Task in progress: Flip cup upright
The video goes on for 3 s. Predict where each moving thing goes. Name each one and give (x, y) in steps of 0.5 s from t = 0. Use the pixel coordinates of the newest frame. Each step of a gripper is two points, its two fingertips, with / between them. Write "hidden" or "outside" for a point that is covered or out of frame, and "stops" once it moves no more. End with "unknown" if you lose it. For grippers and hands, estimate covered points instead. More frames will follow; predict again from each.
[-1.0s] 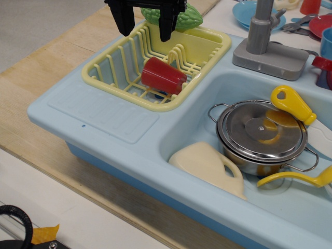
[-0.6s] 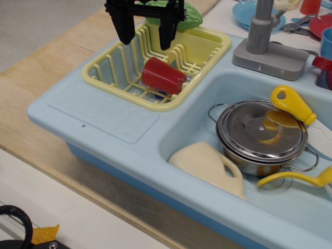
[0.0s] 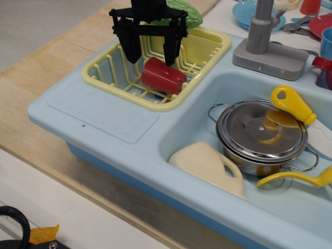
red plastic cup: (163, 76) (163, 76) (164, 77) (168, 78) (171, 76) (164, 73) (157, 69)
black robot gripper: (133, 63)/(169, 65) (137, 67)/(171, 68) (145, 71)/(173, 73) (158, 69)/(175, 72) (172, 70)/(182, 72) (168, 68)/(177, 72) (163, 67)/(172, 72)

